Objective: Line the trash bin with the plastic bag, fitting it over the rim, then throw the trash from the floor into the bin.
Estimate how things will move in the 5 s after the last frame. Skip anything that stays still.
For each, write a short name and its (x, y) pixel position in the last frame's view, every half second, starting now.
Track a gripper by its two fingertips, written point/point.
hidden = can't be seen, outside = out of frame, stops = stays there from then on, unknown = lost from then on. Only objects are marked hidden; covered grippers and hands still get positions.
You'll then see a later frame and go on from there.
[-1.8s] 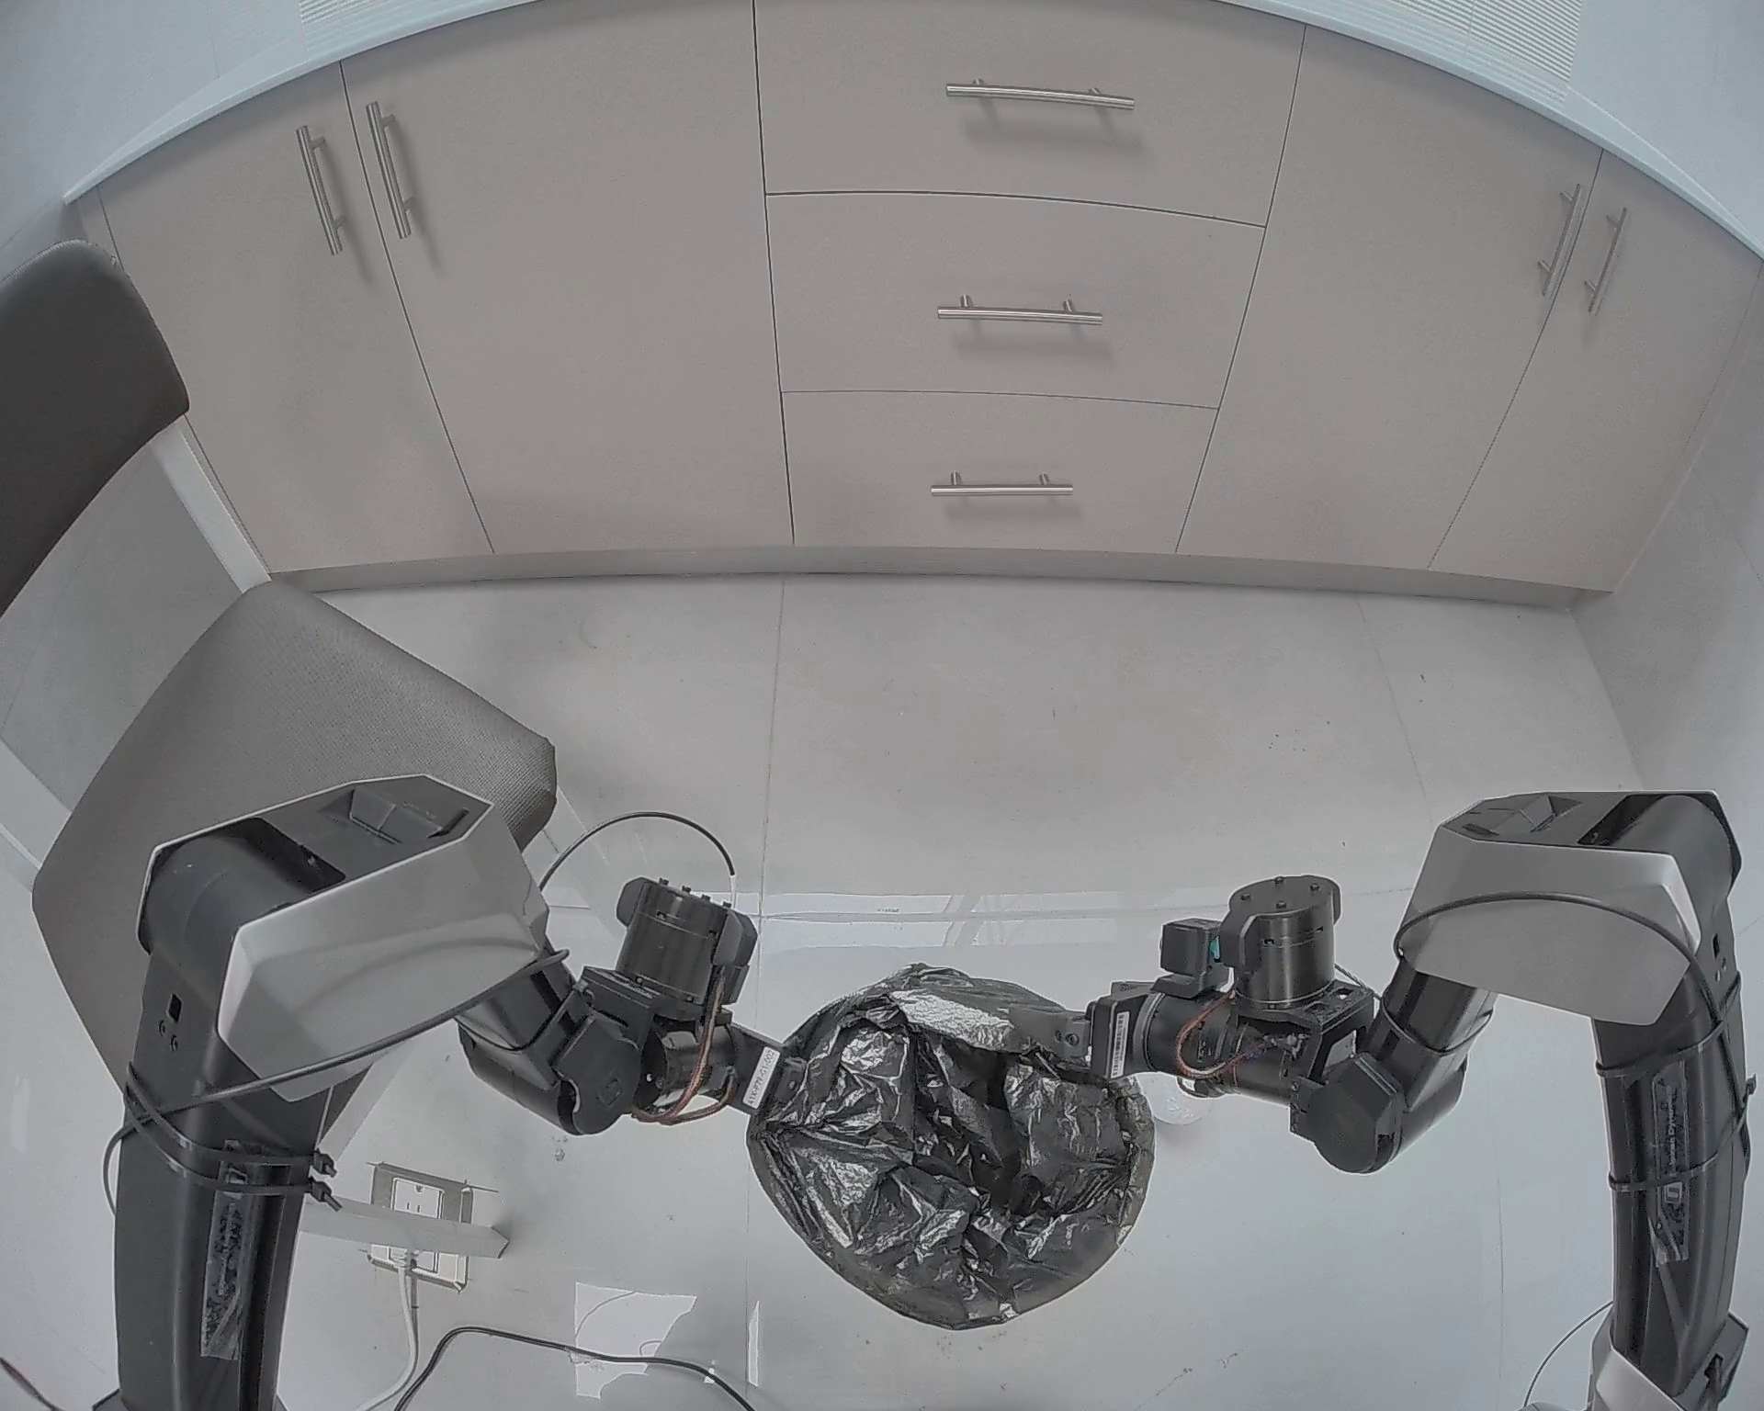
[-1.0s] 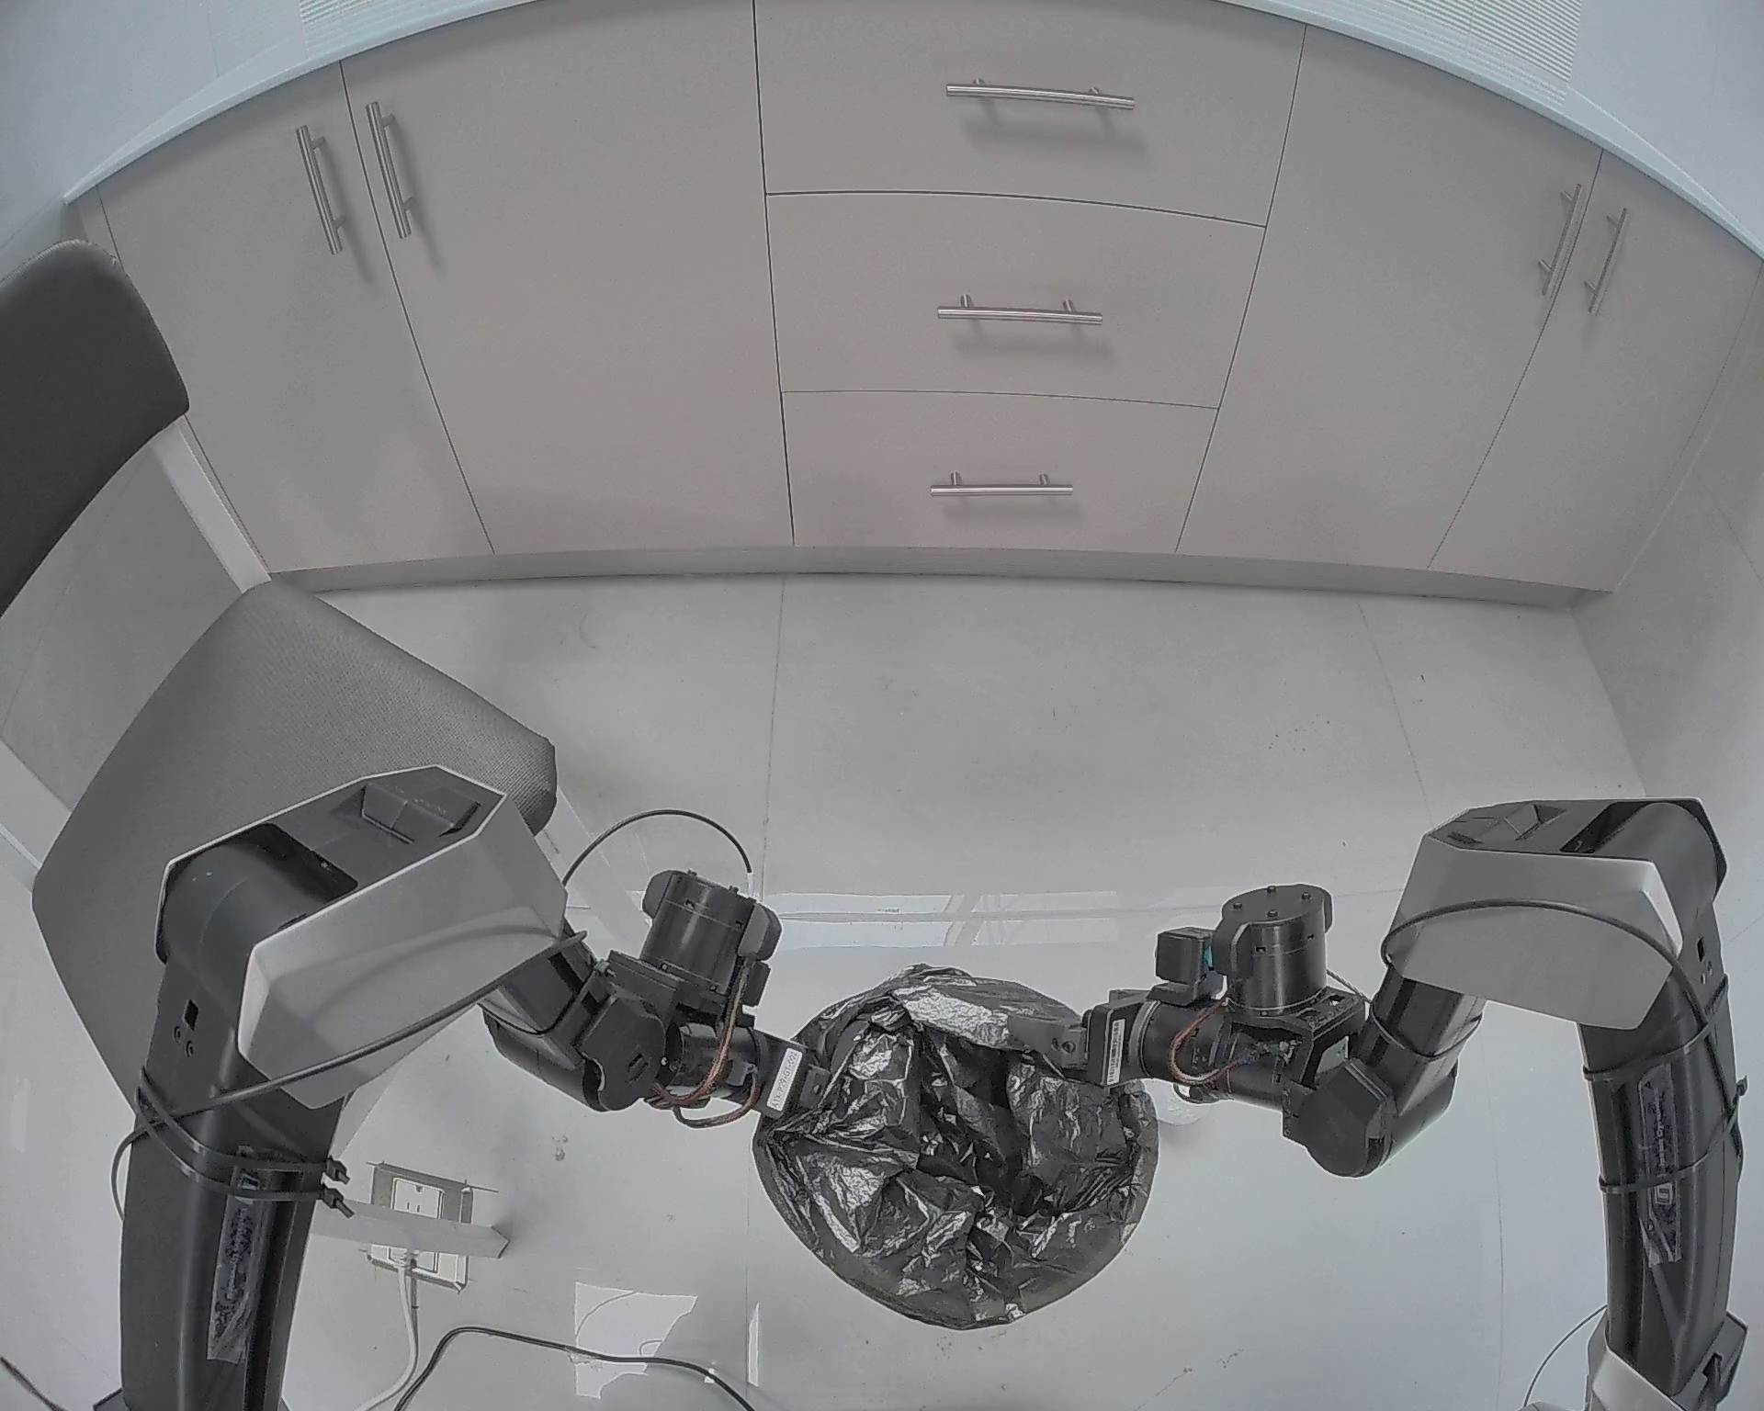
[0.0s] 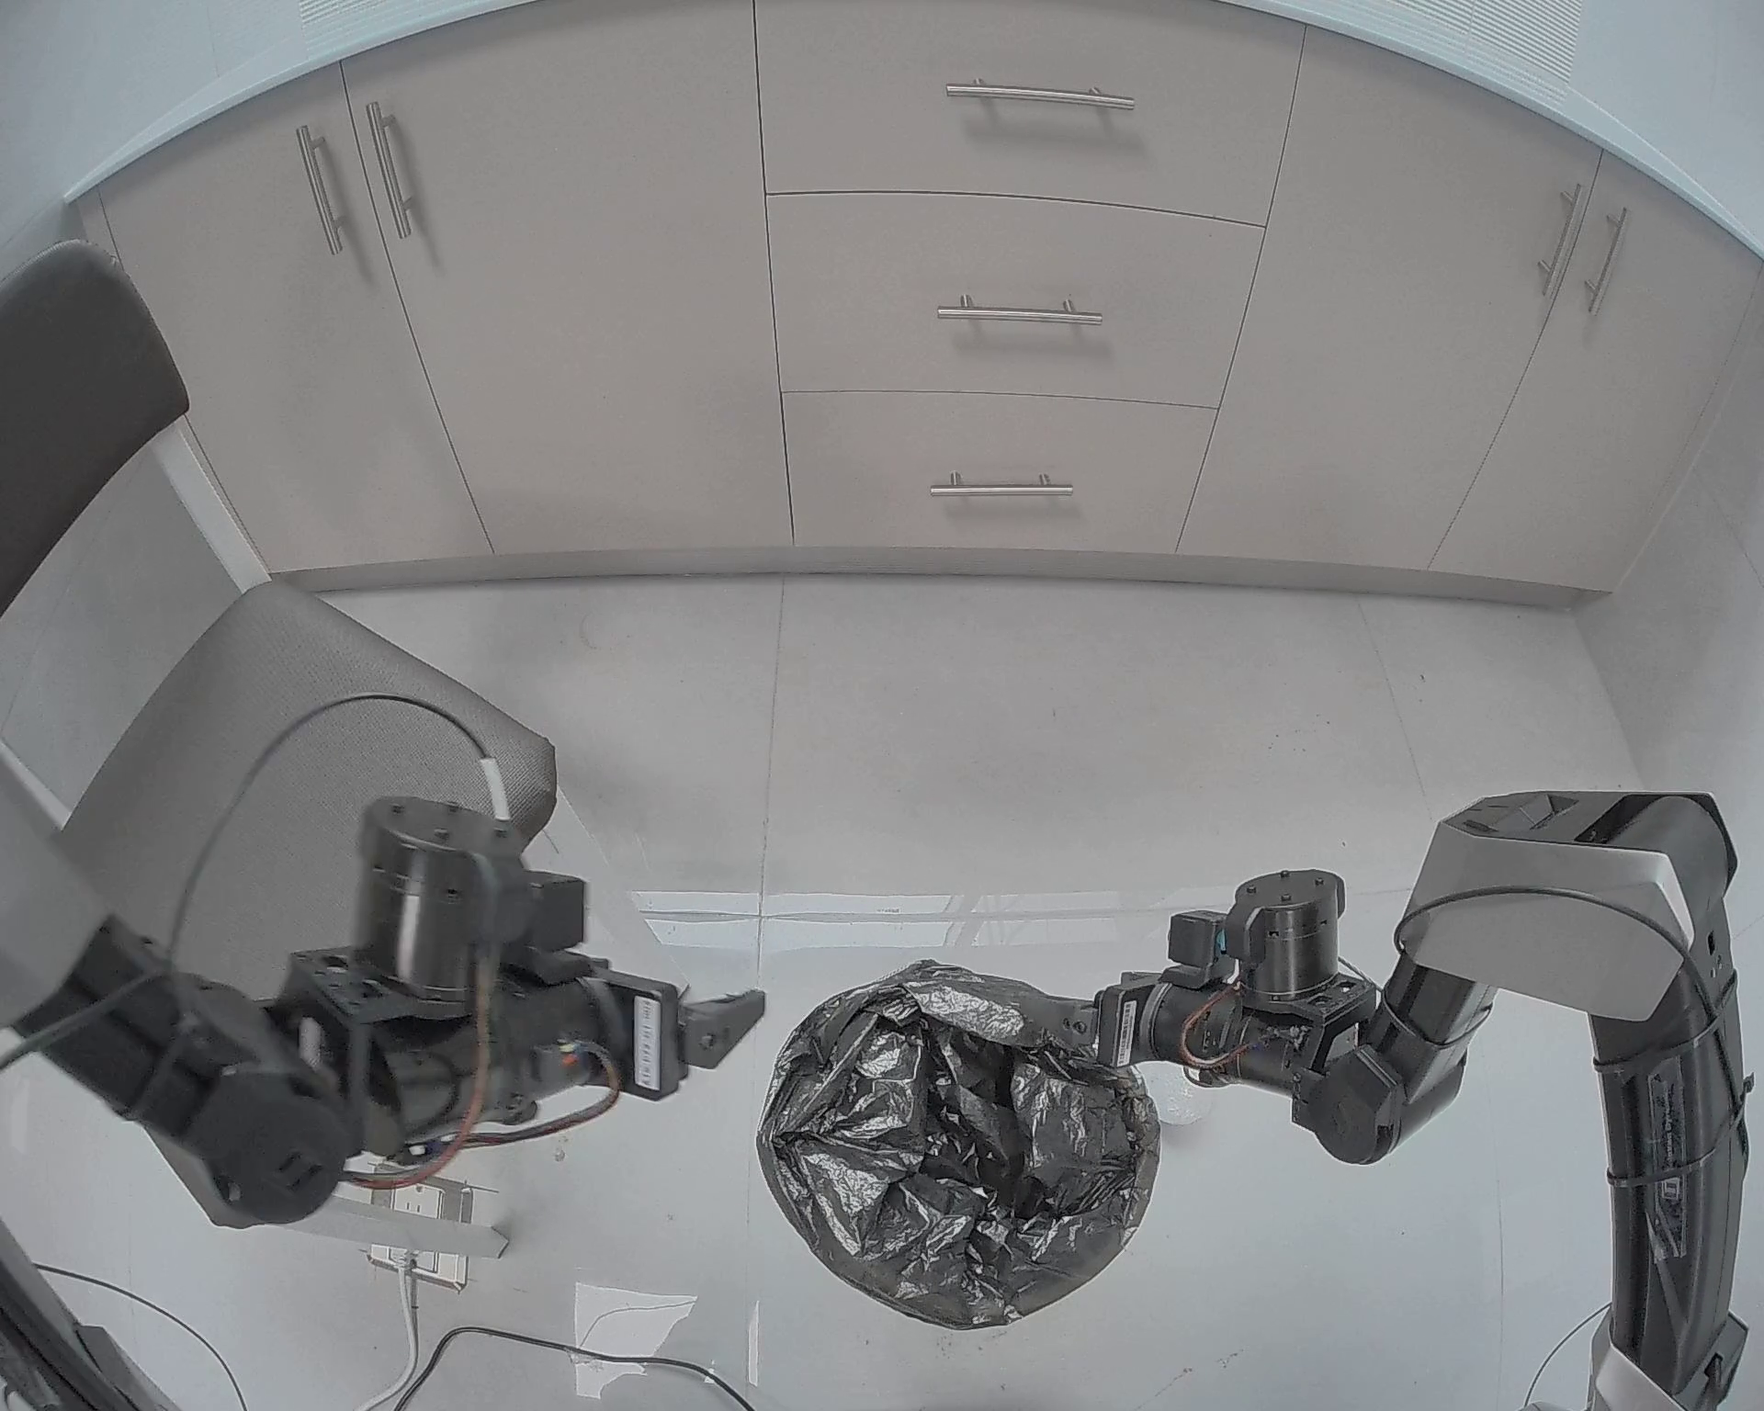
white crumpled trash ball: (1177, 1089) (1177, 1089) (1177, 1089) (1177, 1089) (1177, 1093) (1177, 1106) (1186, 1130) (1188, 1138) (1190, 1137) (1195, 1135) (1203, 1088)
robot's left gripper: (605, 969)/(754, 1001) (267, 986)/(411, 1008) (74, 1104)/(192, 1129) (43, 1175)/(161, 1206) (44, 1176)/(169, 1220) (52, 1179)/(181, 1237) stops
robot's right gripper: (1030, 994)/(1128, 975) (1081, 885)/(1178, 888) (1088, 778)/(1183, 793) (1087, 912)/(1183, 912) (1085, 954)/(1181, 952) (1101, 1067)/(1195, 1047) (1126, 1110)/(1219, 1085) (1144, 1122)/(1236, 1092) (1151, 1124)/(1236, 1092) (1188, 1110)/(1201, 1106) (1221, 1113)/(1233, 1108)

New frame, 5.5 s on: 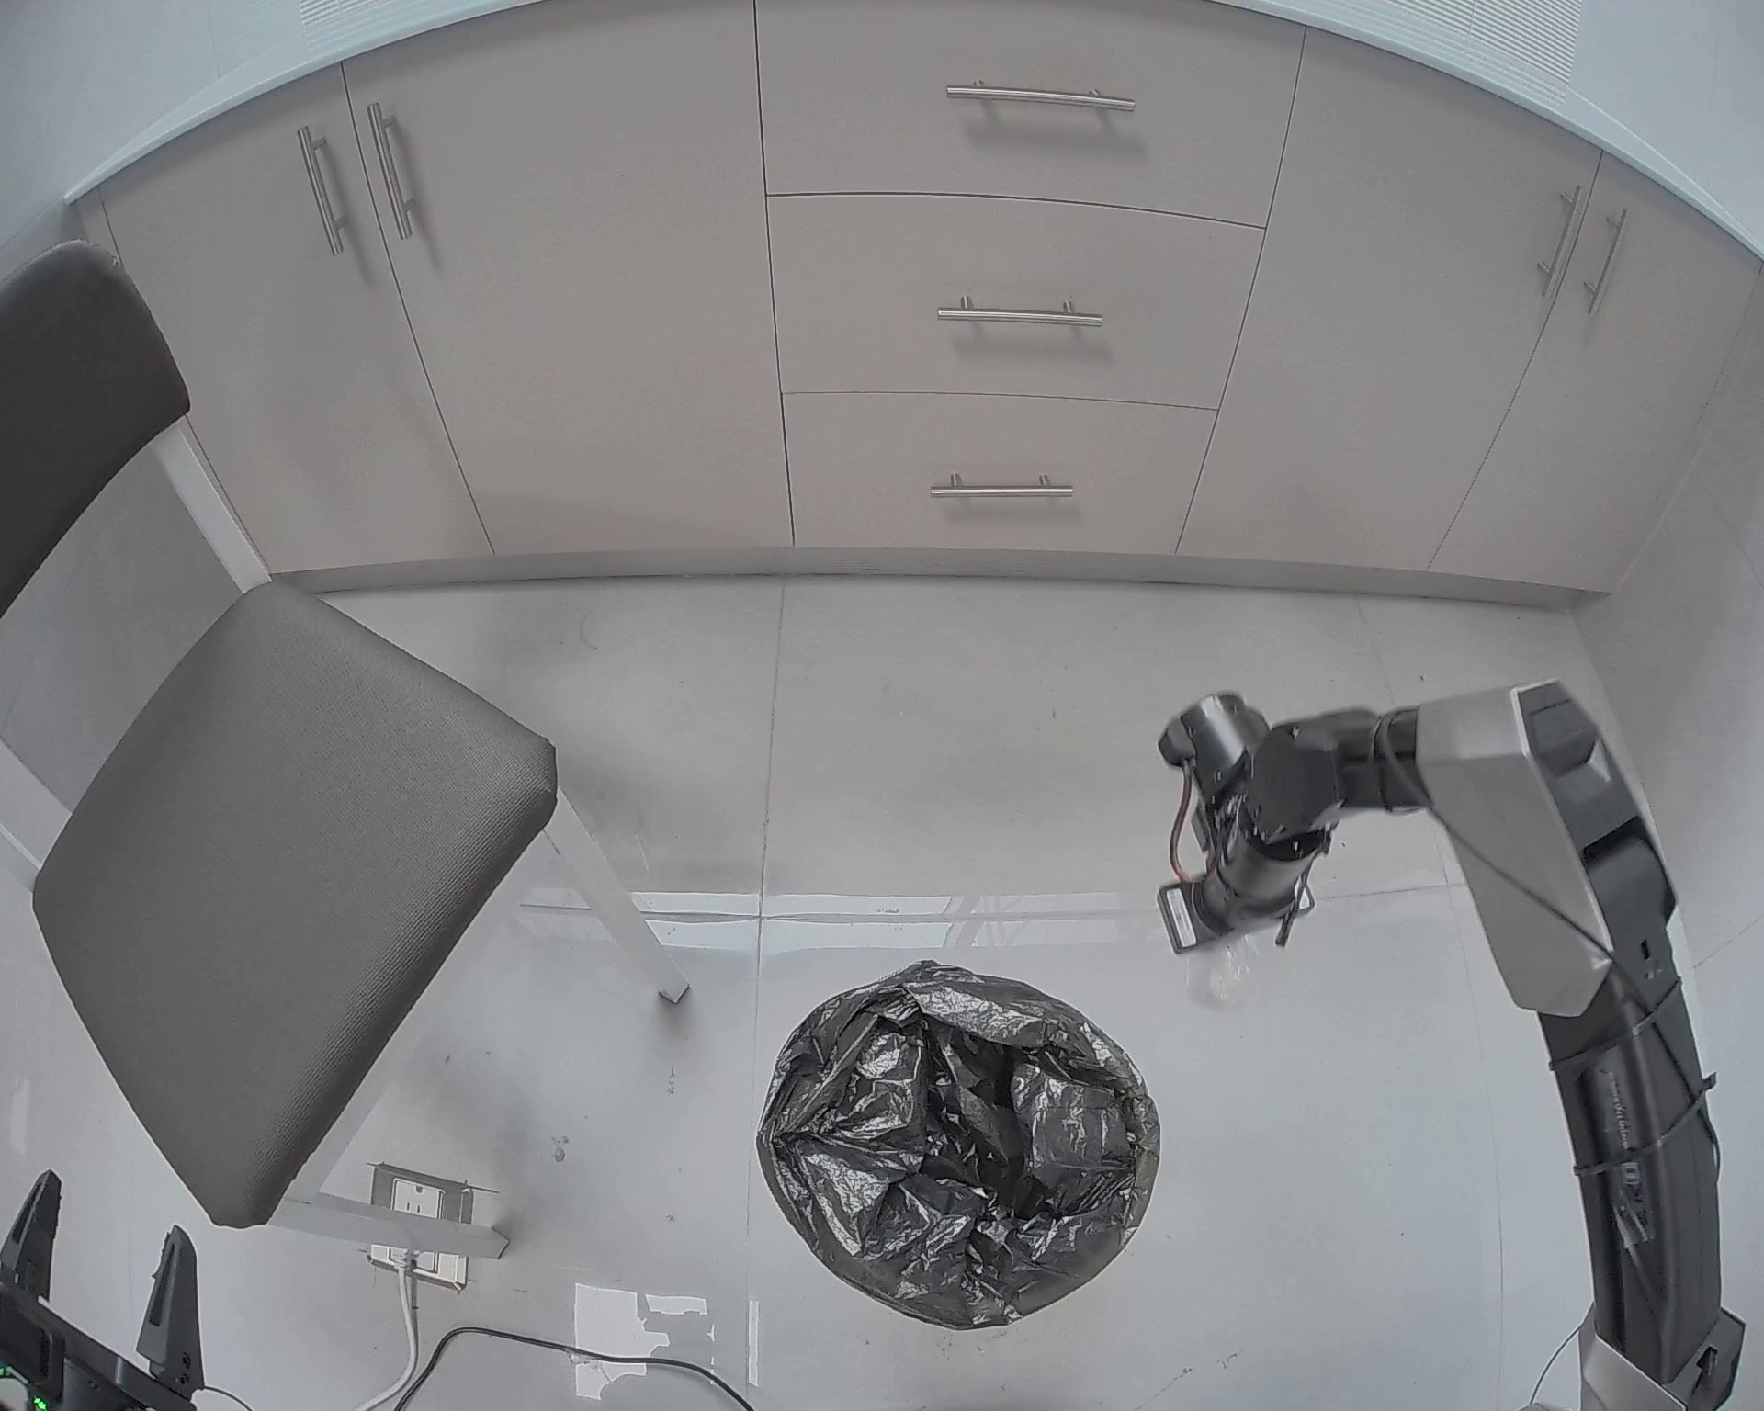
white crumpled trash ball: (1221, 970) (1113, 1035) (1006, 1100) (935, 1157) (920, 1176) stops
robot's right gripper: (1211, 935)/(1225, 930) (1008, 904)/(1029, 899) (970, 1045)/(991, 1041) (920, 1111)/(992, 1091) (869, 1118)/(1019, 1080) (946, 1101)/(953, 1099) (965, 1076)/(971, 1074) (975, 1114)/(980, 1112) (974, 1015)/(980, 1013) (1012, 949)/(1018, 948) (1048, 980)/(1054, 979)

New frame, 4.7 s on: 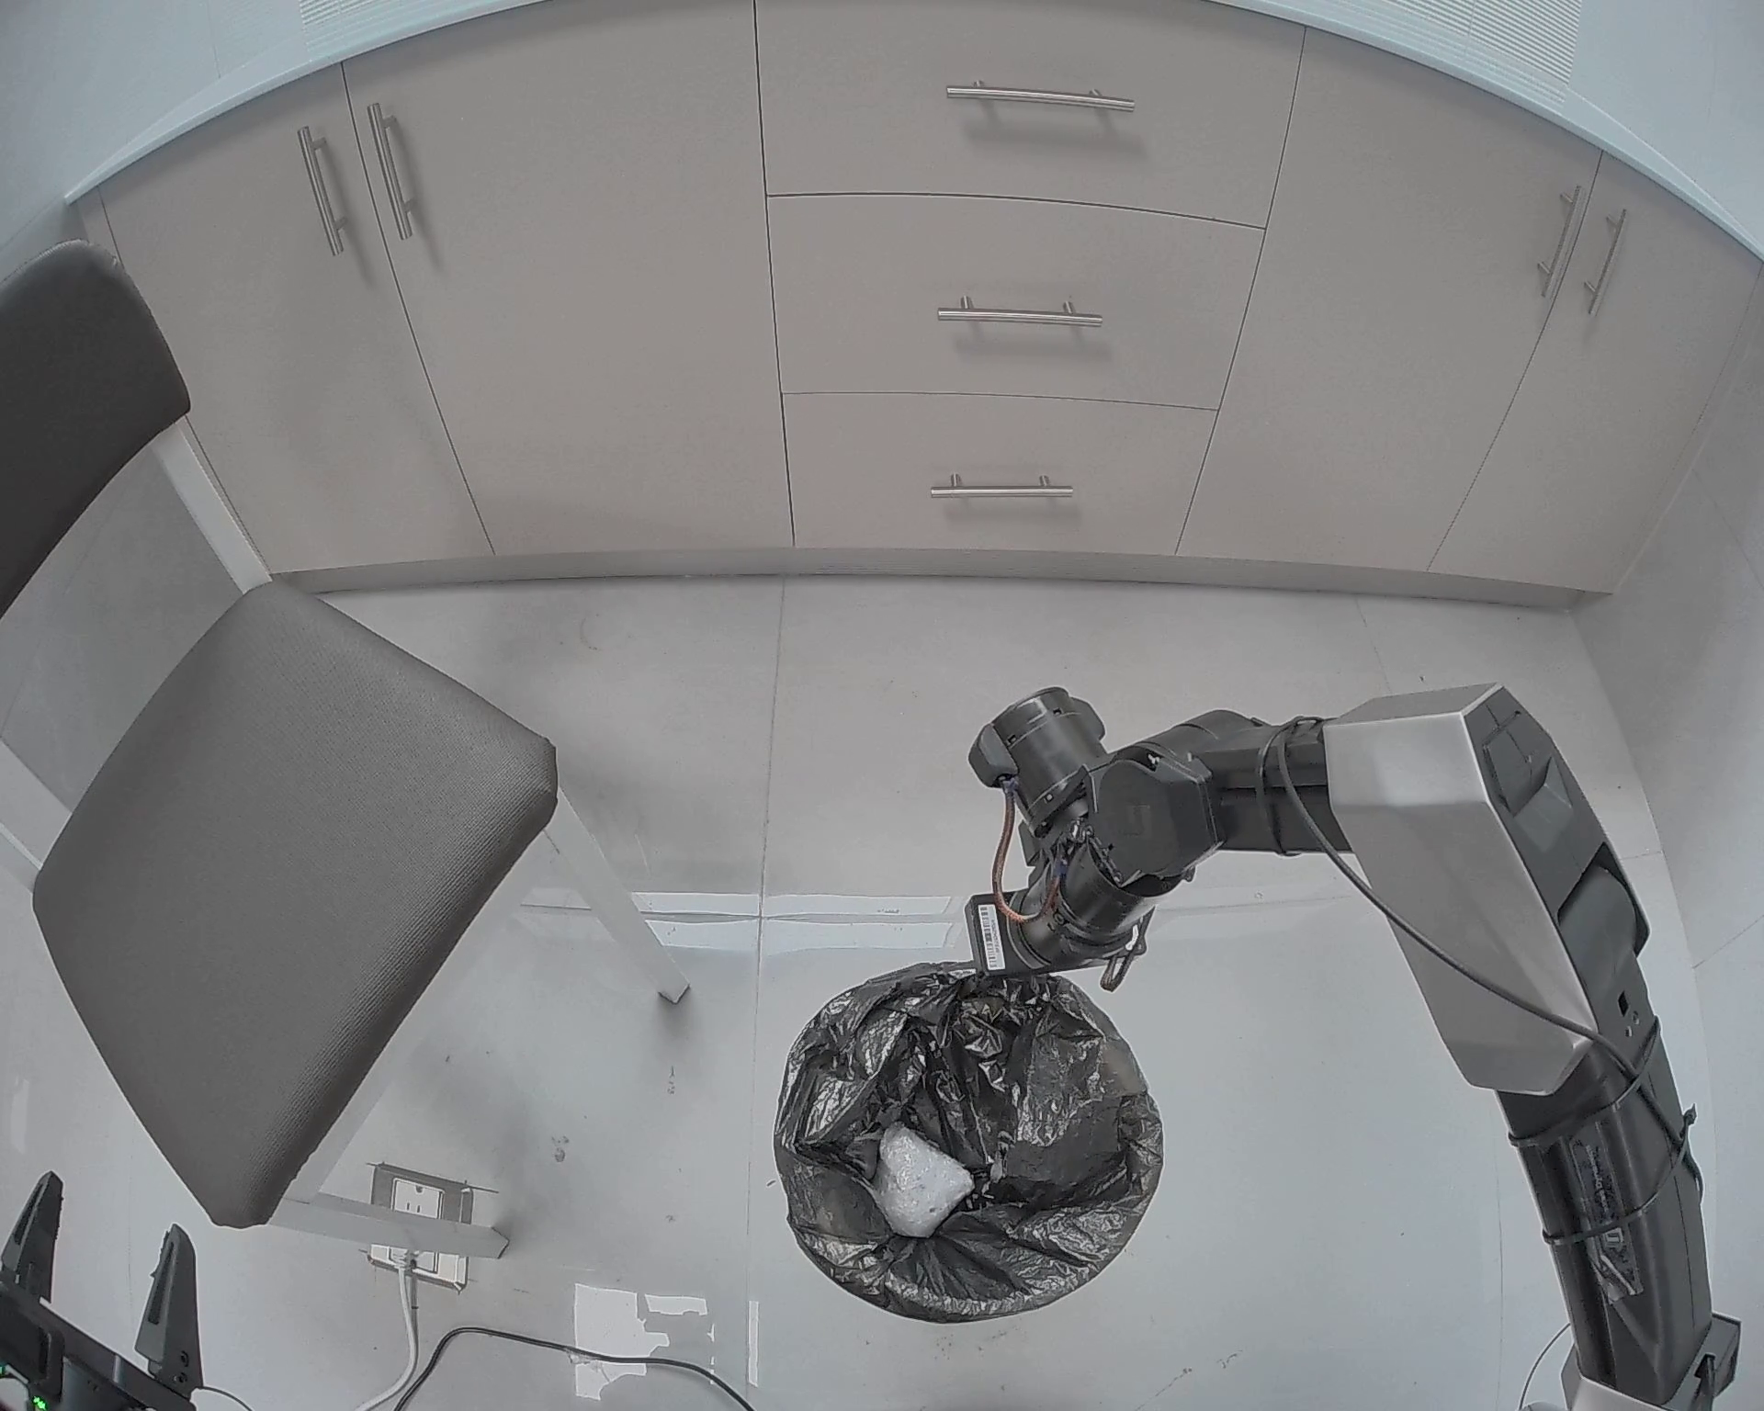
robot's left gripper: (56, 1182)/(177, 1232) (56, 1182)/(175, 1231) (57, 1182)/(174, 1230) (40, 1184)/(149, 1212) (88, 1191)/(217, 1262) (77, 1183)/(206, 1251) stops
robot's right gripper: (1020, 962)/(1026, 961) (1056, 996)/(1061, 996) (1049, 967)/(1055, 966) (1135, 852)/(1141, 852) (1371, 660)/(1377, 661) outside outside outside outside outside (1702, 1160)/(1706, 1155)

